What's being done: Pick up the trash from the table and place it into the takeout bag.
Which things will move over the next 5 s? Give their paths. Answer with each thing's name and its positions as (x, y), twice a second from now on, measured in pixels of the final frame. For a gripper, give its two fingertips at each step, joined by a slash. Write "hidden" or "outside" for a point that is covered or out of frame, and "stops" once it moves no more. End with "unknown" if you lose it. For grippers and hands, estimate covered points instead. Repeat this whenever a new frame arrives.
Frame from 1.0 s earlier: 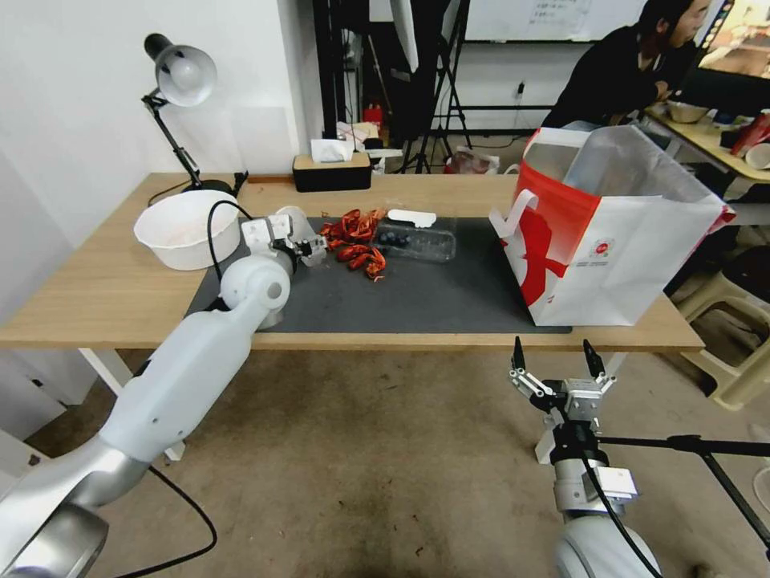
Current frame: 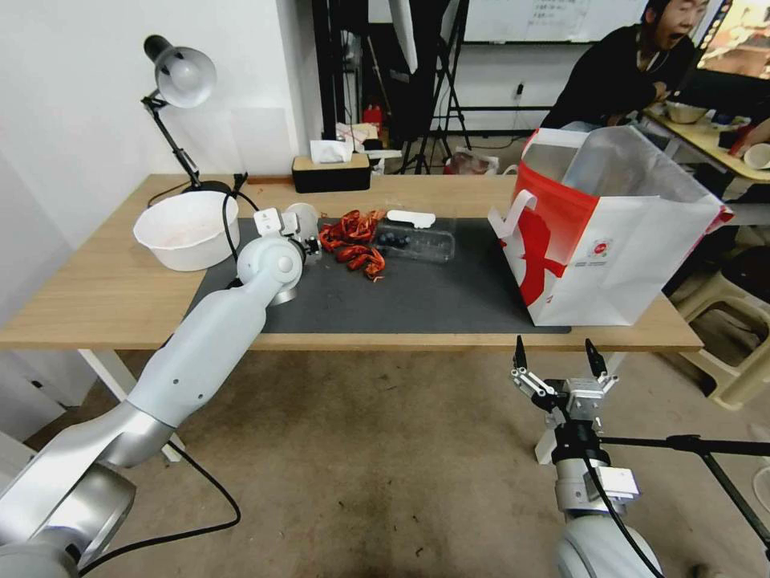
translucent plastic cup with white lid: (303, 234) (330, 187) (385, 136) (503, 99) (586, 107) (601, 144) (611, 171) hidden hidden hidden hidden
robot's left gripper: (301, 249)/(317, 244) (307, 217)/(310, 217) (367, 160)/(369, 160) (495, 121)/(497, 122) (570, 141)/(572, 142) (580, 150)/(581, 152) (575, 137)/(596, 155) (505, 85)/(555, 105) (397, 129)/(441, 138) (323, 153)/(368, 161) (277, 196)/(323, 202)

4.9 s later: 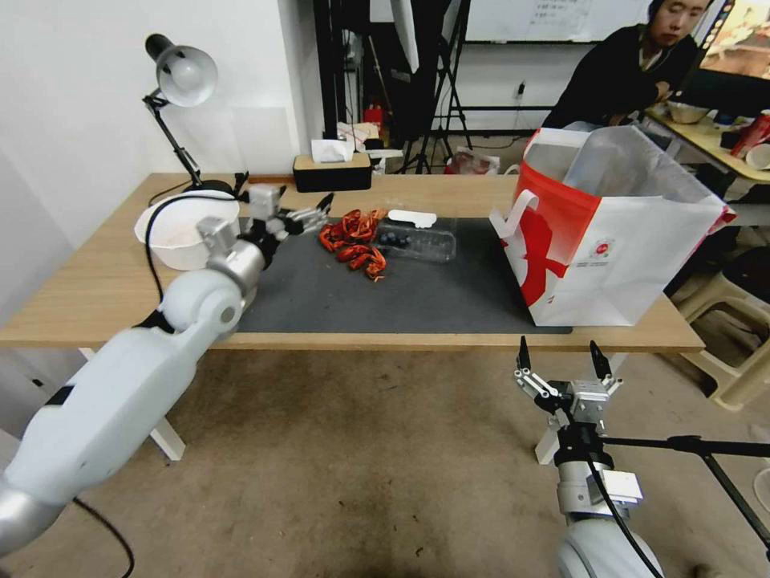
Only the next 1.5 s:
robot's left gripper: (289, 187)/(334, 194) (245, 222)/(293, 226) (226, 272)/(277, 277) (208, 294)/(263, 297)

